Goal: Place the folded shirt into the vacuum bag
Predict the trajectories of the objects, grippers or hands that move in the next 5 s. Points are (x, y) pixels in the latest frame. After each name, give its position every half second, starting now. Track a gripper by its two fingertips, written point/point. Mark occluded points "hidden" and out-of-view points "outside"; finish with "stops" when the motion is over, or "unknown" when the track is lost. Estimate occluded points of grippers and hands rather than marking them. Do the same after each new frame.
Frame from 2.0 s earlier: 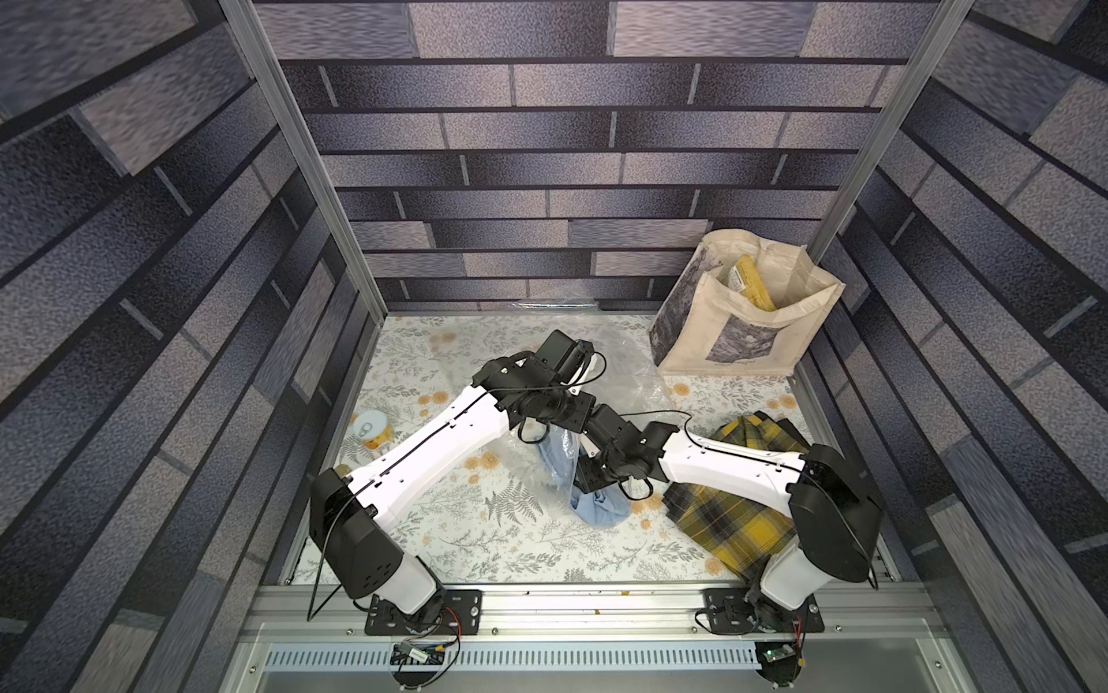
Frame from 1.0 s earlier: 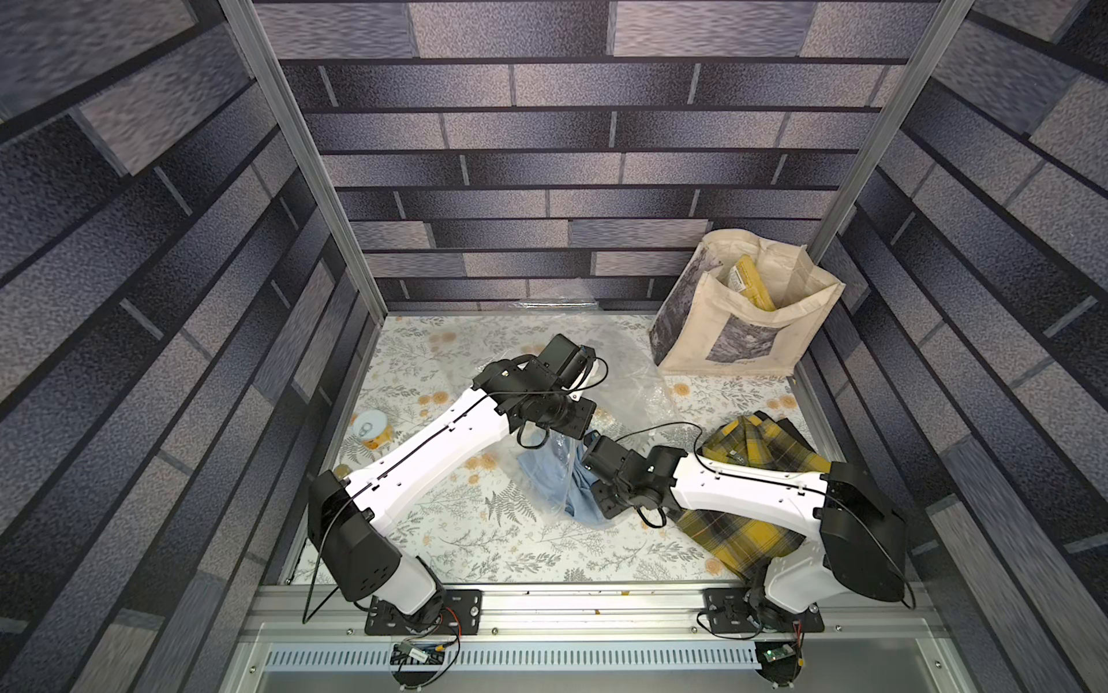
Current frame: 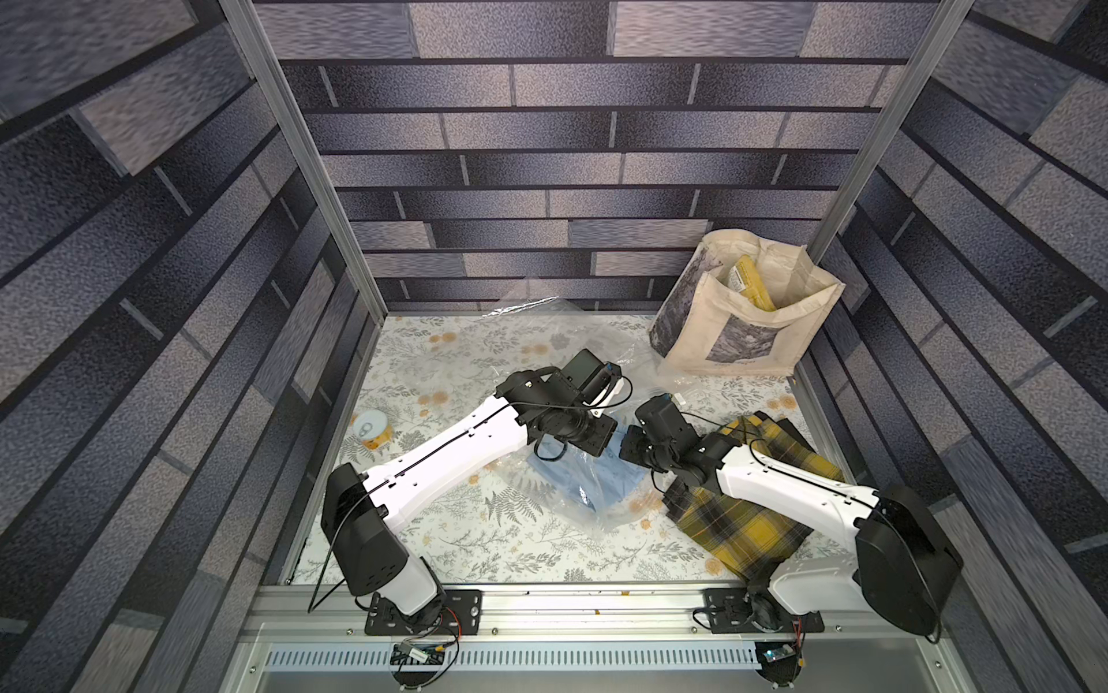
light blue folded shirt: (585, 463) (570, 454) (573, 454) (574, 461) (576, 457) (576, 450) (576, 450) (573, 449) (567, 442) (561, 433) (557, 428)
robot's left gripper: (602, 437)/(603, 437) (598, 432)/(599, 433) (599, 432)/(601, 433) (609, 435)/(612, 436) (615, 476)/(644, 493) (611, 472)/(637, 489) (616, 469)/(616, 469) (619, 459)/(619, 460) (624, 463)/(624, 463) stops
robot's right gripper: (623, 443)/(624, 443) (624, 427)/(625, 428) (636, 438)/(660, 446) (619, 486)/(632, 495) (632, 461)/(645, 474) (626, 462)/(637, 474) (628, 460)/(637, 473) (618, 470)/(627, 482) (608, 448)/(609, 450) (602, 436)/(603, 437) (599, 425)/(609, 437)

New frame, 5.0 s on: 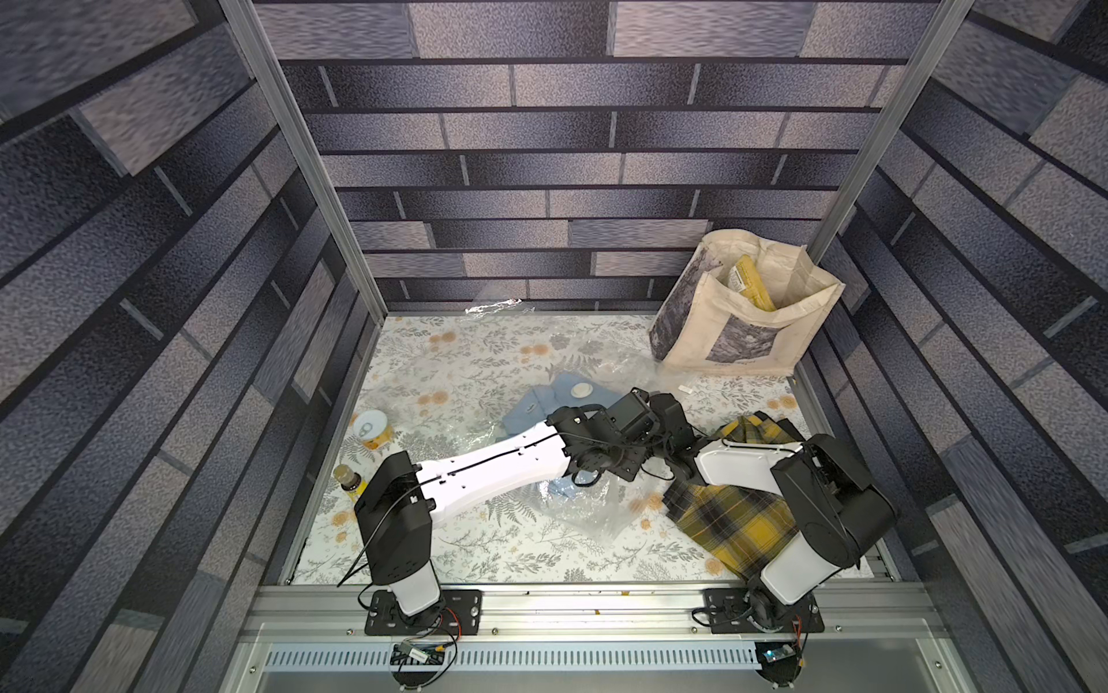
light blue folded shirt: (557, 428) (547, 419) (538, 412) (534, 409) (528, 405) (510, 395) (500, 388) (502, 390) (512, 395) stops
robot's left gripper: (627, 455)/(628, 456) (631, 456)/(631, 456) (632, 455)/(633, 455) (631, 449)/(632, 449) (629, 452)/(629, 453) (617, 436)/(617, 437) (595, 423)/(596, 423) (613, 454)/(614, 455) (570, 462)/(597, 468) (541, 445)/(573, 445) (555, 430)/(587, 432)
robot's right gripper: (599, 425)/(609, 437) (584, 448)/(588, 453) (570, 417)/(575, 422) (577, 439)/(586, 453) (557, 436)/(558, 439) (532, 417)/(536, 424) (562, 438)/(573, 452) (636, 413)/(654, 425) (630, 372)/(654, 378) (626, 389)/(648, 393) (629, 371)/(652, 374)

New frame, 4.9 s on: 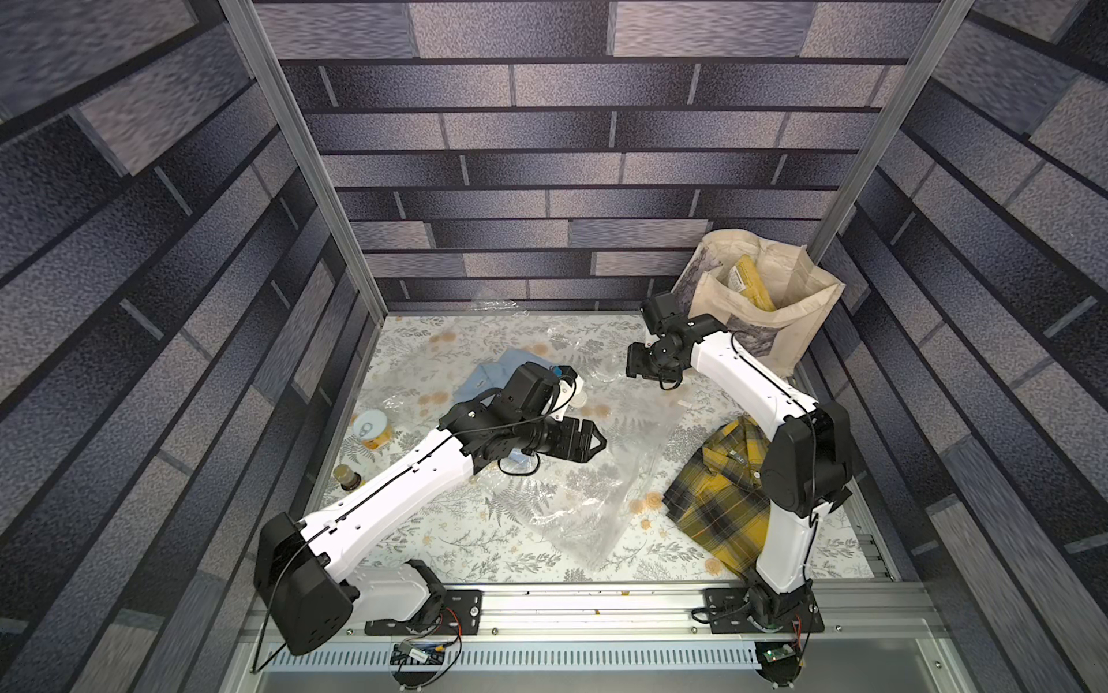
light blue folded shirt: (514, 395) (514, 395) (517, 389) (531, 375) (534, 377) (529, 375) stops
yellow plaid shirt: (753, 494) (753, 494) (753, 494) (753, 494) (753, 494) (753, 494) (753, 494) (753, 495) (715, 478) (677, 457) (668, 452)
black folded shirt: (758, 489) (758, 489) (758, 489) (758, 489) (758, 489) (758, 489) (758, 489) (756, 490) (738, 486) (728, 481) (727, 480)
robot's left gripper: (571, 438)/(604, 444) (514, 444)/(546, 443) (498, 442)/(527, 440) (493, 422)/(521, 418) (477, 417)/(508, 414) (534, 421)/(569, 422) (541, 434)/(575, 436) (543, 433)/(577, 435) (545, 434)/(579, 437) (533, 434)/(565, 429) (564, 429)/(598, 430)
robot's right gripper: (629, 370)/(652, 374) (619, 403)/(641, 406) (597, 437)/(618, 439) (590, 491)/(611, 488) (599, 477)/(626, 475) (674, 510)/(713, 509) (663, 500)/(697, 501) (688, 492)/(691, 492) (653, 442)/(656, 443) (595, 406)/(602, 410) (660, 411)/(685, 424)

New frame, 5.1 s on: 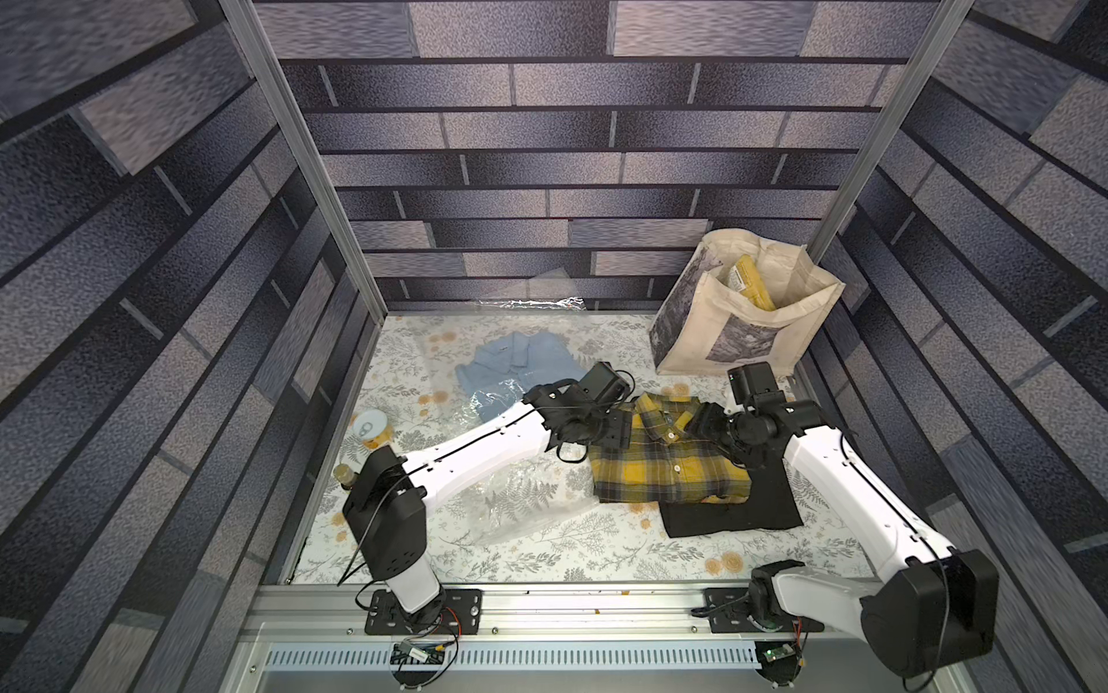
yellow plaid shirt: (668, 452) (666, 454) (661, 453) (659, 453) (654, 455) (648, 457) (638, 462) (630, 466) stops
robot's left gripper: (595, 429)/(629, 433) (662, 441)/(690, 447) (649, 451)/(675, 456) (650, 453)/(675, 458) (652, 453)/(676, 457) (639, 452)/(660, 451) (601, 444)/(622, 439) (600, 466)/(615, 464) (597, 462)/(610, 458) (549, 434)/(564, 429) (531, 432)/(546, 426)
robot's right gripper: (685, 429)/(711, 446) (714, 458)/(749, 488) (697, 447)/(724, 476) (693, 451)/(718, 478) (699, 454)/(702, 455) (693, 448)/(697, 448) (666, 453)/(670, 453) (648, 456)/(652, 455) (614, 476)/(626, 474) (598, 485)/(635, 474) (618, 487)/(628, 482)

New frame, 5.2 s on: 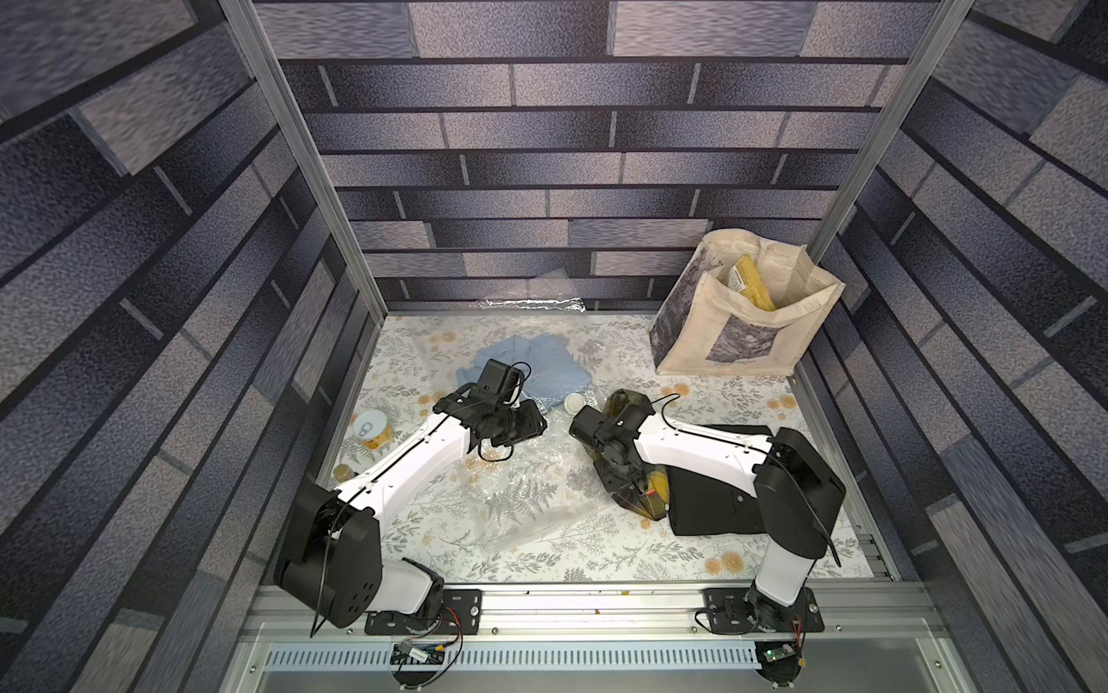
yellow plaid shirt: (628, 457) (666, 453) (702, 461) (709, 465) (701, 439) (642, 416) (624, 418) (621, 416) (619, 411) (617, 400) (641, 383)
robot's left gripper: (530, 432)/(546, 426) (548, 434)/(565, 432) (580, 450)/(597, 451) (562, 444)/(588, 449) (552, 481)/(587, 503) (546, 497)/(576, 524) (539, 504)/(561, 527) (535, 496)/(548, 509) (548, 498)/(557, 507) (553, 495)/(557, 498) (555, 472)/(556, 472)
robot's right gripper: (621, 479)/(627, 476) (683, 430)/(691, 430) (702, 478)/(710, 478) (719, 474)/(727, 475) (714, 432)/(722, 433) (640, 419)/(647, 420) (630, 425)/(637, 425) (634, 422)/(640, 422) (627, 408)/(634, 409) (625, 412)/(631, 412) (652, 387)/(658, 386)

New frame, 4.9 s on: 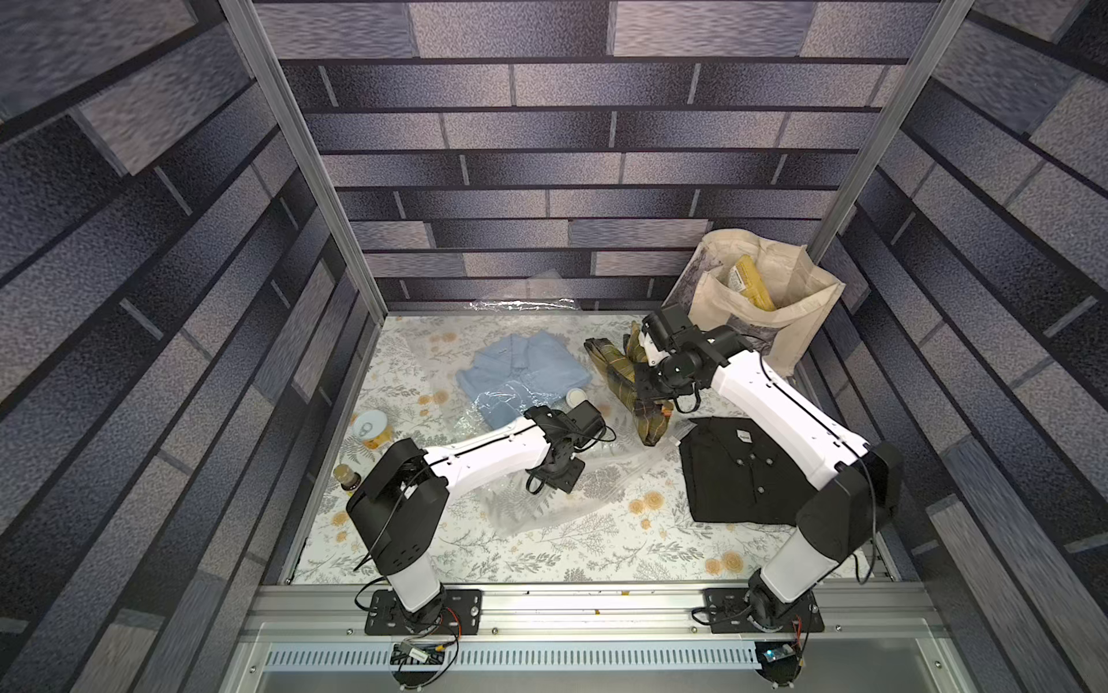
light blue folded shirt: (523, 378) (522, 369) (521, 371) (521, 373) (520, 376) (519, 377) (517, 376) (515, 375) (512, 377) (509, 388) (515, 405)
yellow plaid shirt: (634, 379) (662, 412) (625, 455) (622, 468) (612, 469) (601, 472) (594, 484) (595, 496) (596, 497) (603, 496) (591, 467)
robot's left gripper: (555, 478)/(556, 478) (563, 431)/(563, 431) (556, 411)/(557, 411) (554, 394)/(555, 394) (556, 391)/(557, 391) (552, 413)/(553, 413) (550, 415)/(551, 415) (540, 414)/(552, 417) (561, 411)/(578, 420) (579, 388)/(580, 388) (579, 400)/(580, 400)
robot's right gripper: (642, 390)/(649, 390) (666, 448)/(672, 446) (623, 477)/(629, 473) (632, 506)/(637, 501) (610, 522)/(615, 516) (627, 473)/(633, 470) (602, 508)/(608, 503) (605, 523)/(610, 518) (606, 522)/(611, 517) (613, 520)/(618, 515) (593, 476)/(598, 472)

